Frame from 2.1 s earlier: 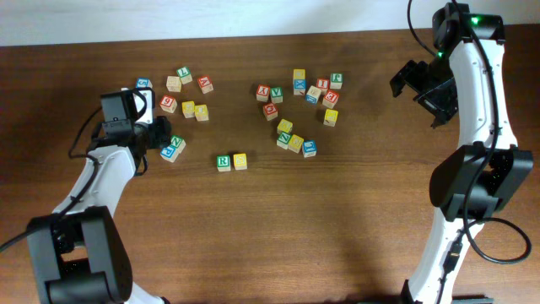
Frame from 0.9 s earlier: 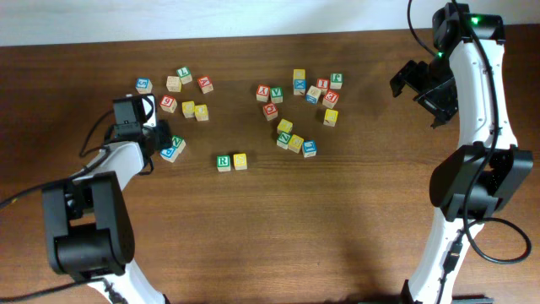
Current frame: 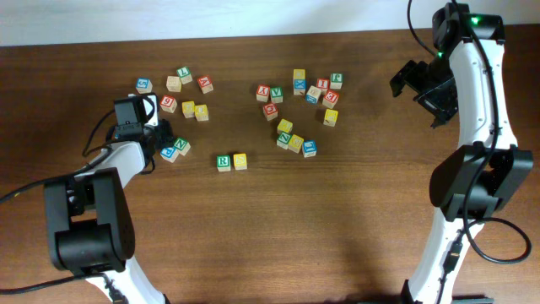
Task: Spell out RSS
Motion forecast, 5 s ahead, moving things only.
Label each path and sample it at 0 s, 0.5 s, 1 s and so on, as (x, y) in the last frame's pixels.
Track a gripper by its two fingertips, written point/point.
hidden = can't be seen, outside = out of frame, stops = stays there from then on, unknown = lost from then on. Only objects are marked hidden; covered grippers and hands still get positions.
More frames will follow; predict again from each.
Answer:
robot's left gripper: (154, 130)/(166, 129) (151, 125)/(160, 124) (178, 109)/(186, 107) (268, 154)/(276, 154) (263, 157)/(271, 156) (259, 151)/(266, 151) (254, 156)/(261, 156) stops

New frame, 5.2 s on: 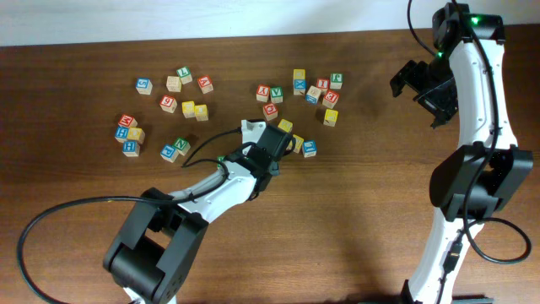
robot's left gripper: (251, 156)/(260, 155) (251, 154)/(262, 153) (251, 144)/(264, 143) (152, 152)/(192, 137) (123, 182)/(162, 154) (116, 196)/(152, 165) (128, 196)/(166, 170) (131, 198)/(168, 173) (144, 195)/(169, 177) (164, 168)/(164, 168) (190, 165)/(190, 165)
robot's right gripper: (395, 96)/(427, 122) (395, 96)/(427, 122) (395, 96)/(427, 122) (395, 96)/(427, 122) (395, 96)/(427, 122) (395, 96)/(427, 122) (393, 92)/(424, 119) (349, 107)/(385, 125) (326, 141)/(370, 139) (305, 138)/(309, 138) (290, 158)/(290, 158)

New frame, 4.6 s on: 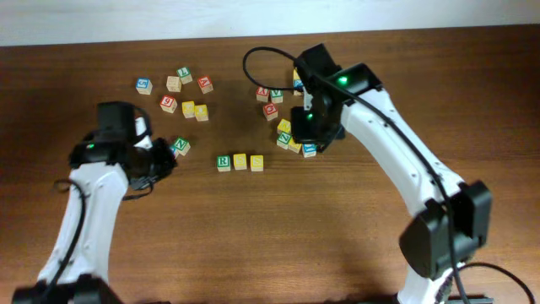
robot's left gripper: (172, 166)/(172, 166) (191, 167)/(191, 167) (193, 170)/(193, 170) (198, 165)/(198, 165) (203, 163)/(203, 163) (206, 166)/(206, 166) (213, 166)/(213, 166) (217, 163)/(217, 163) (220, 162)/(220, 162) (220, 162)/(220, 162) (214, 168)/(214, 168)
robot's right gripper: (301, 141)/(302, 141) (284, 160)/(285, 160) (275, 166)/(275, 166) (267, 163)/(267, 163) (268, 166)/(269, 166) (266, 164)/(266, 164) (267, 169)/(267, 169) (263, 167)/(263, 167) (261, 165)/(261, 165) (262, 168)/(262, 168) (268, 173)/(268, 173)

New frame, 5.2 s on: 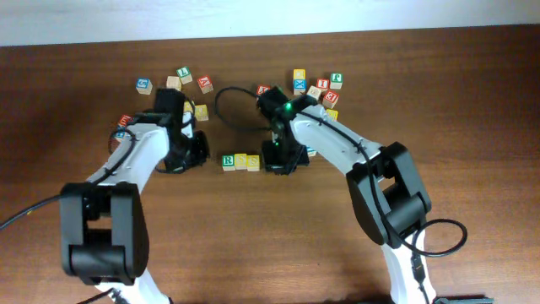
robot's left gripper: (204, 161)/(204, 161) (164, 159)/(164, 159) (142, 167)/(147, 162) (126, 182)/(156, 154) stops
robot's right gripper: (277, 173)/(277, 173) (252, 129)/(252, 129) (240, 140)/(240, 140) (241, 144)/(241, 144) (238, 149)/(238, 149) (239, 150)/(239, 150) stops

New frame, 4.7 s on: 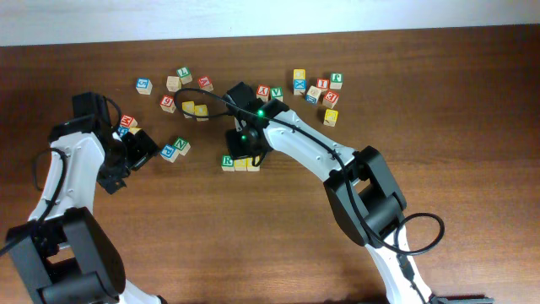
robot's left gripper: (126, 182)/(156, 154) (126, 182)/(156, 154) (126, 182)/(156, 154) (128, 172)/(157, 145) (196, 154)/(196, 154) (210, 162)/(210, 162) (214, 165)/(214, 165) (218, 165)/(218, 165) stops
robot's right gripper: (238, 153)/(239, 153) (241, 155)/(241, 154) (248, 146)/(248, 146) (285, 149)/(292, 148) (280, 153)/(281, 153) (274, 159)/(274, 159) (270, 162)/(270, 162) (267, 163)/(267, 163) (263, 164)/(263, 164) stops

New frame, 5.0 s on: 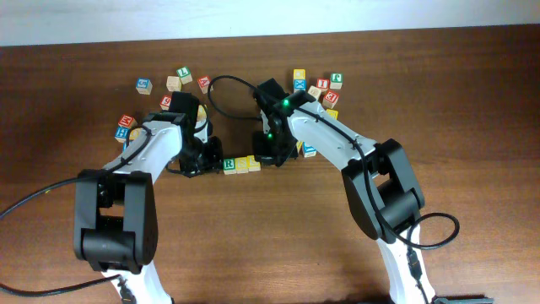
robot's left gripper: (221, 168)/(221, 168) (221, 166)/(221, 166) (221, 167)/(221, 167) (206, 167)/(212, 165) (193, 170)/(200, 167) (192, 172)/(199, 169) (192, 172)/(199, 169) (191, 172)/(199, 169) (191, 173)/(199, 169) (191, 174)/(200, 170) (183, 177)/(191, 174)
robot's right gripper: (262, 163)/(262, 163) (262, 164)/(262, 164) (262, 164)/(262, 164) (270, 162)/(270, 162) (261, 147)/(261, 147) (255, 150)/(255, 150) (256, 152)/(256, 152) (254, 153)/(254, 153) (252, 155)/(252, 155) (286, 153)/(287, 153) (266, 193)/(266, 192)

